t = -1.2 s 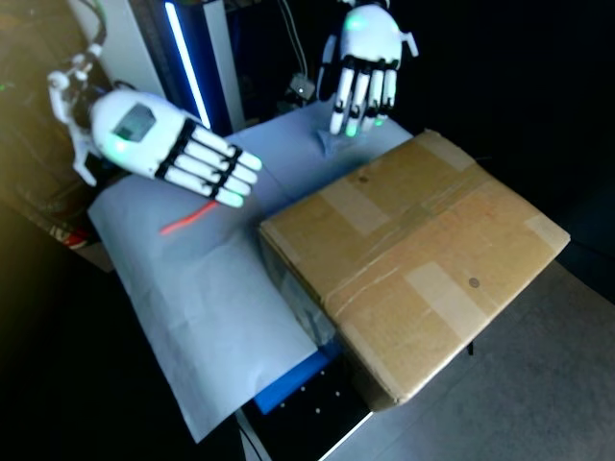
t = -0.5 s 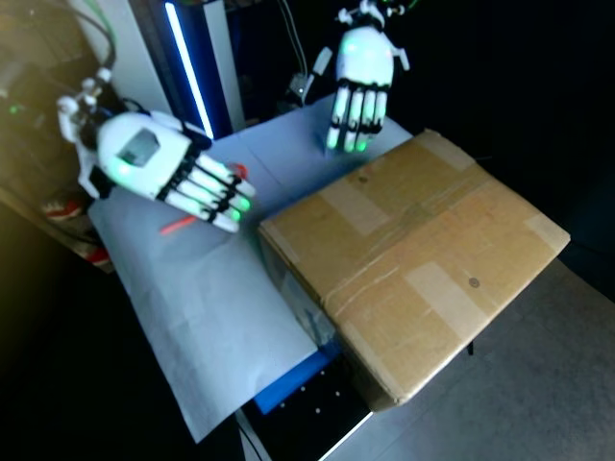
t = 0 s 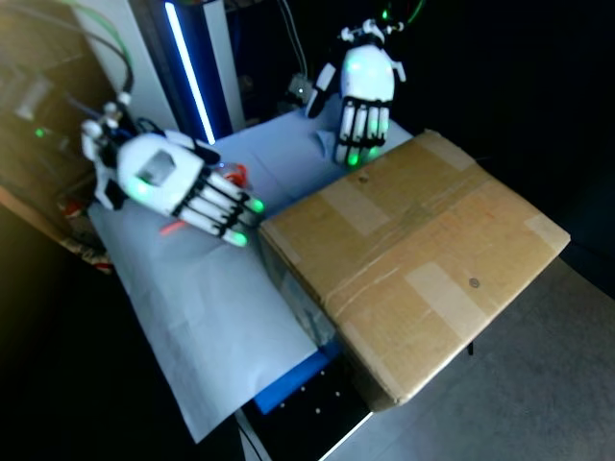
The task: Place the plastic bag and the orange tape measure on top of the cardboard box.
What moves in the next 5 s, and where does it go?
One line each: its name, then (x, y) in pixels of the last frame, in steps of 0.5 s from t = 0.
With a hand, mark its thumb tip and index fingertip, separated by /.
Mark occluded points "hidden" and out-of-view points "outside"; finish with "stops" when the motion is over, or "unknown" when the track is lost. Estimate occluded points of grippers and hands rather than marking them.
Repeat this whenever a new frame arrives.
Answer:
orange tape measure: (228, 181) (228, 182) (229, 183) (226, 172) (239, 145) (251, 119) (289, 117) (338, 156) (359, 196) hidden hidden
small plastic bag: (341, 142) (346, 143) (351, 143) (358, 136) (371, 107) (385, 77) (410, 67) (435, 109) (448, 161) (444, 180) (444, 189)
large white paper sheet: (205, 277) (205, 277) (205, 277) (188, 263) (188, 262) (188, 261) (190, 262) (197, 267) (205, 272) stops
left robot hand: (217, 159)/(260, 207) (220, 165)/(259, 207) (222, 171)/(258, 206) (221, 162)/(254, 192) (232, 133)/(268, 164) (244, 104)/(283, 135) (279, 98)/(322, 137) (327, 134)/(375, 180) (349, 176)/(397, 227) (352, 183)/(399, 236) (352, 181)/(405, 228)
right robot hand: (310, 114)/(340, 160) (324, 122)/(345, 159) (337, 129)/(351, 157) (346, 125)/(354, 150) (358, 95)/(366, 120) (370, 65)/(378, 90) (393, 45)/(411, 74) (416, 82)/(438, 118) (428, 136)/(449, 174) (425, 159)/(446, 197) (417, 164)/(457, 194)

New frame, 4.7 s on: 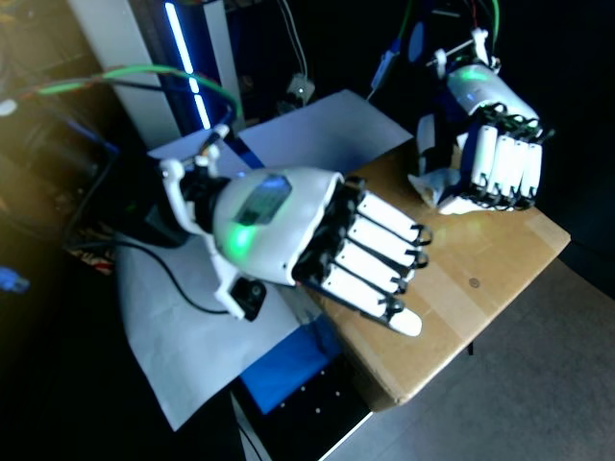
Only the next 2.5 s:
large white paper sheet: (205, 272) (201, 270) (198, 268) (194, 266) (192, 264) (190, 262)
left robot hand: (354, 186)/(400, 240) (352, 177)/(409, 220) (350, 168)/(418, 200) (348, 158)/(427, 180) (284, 149)/(281, 100) (221, 140)/(135, 21)
right robot hand: (424, 168)/(445, 206) (412, 161)/(466, 185) (400, 153)/(487, 164) (388, 146)/(507, 143) outside outside

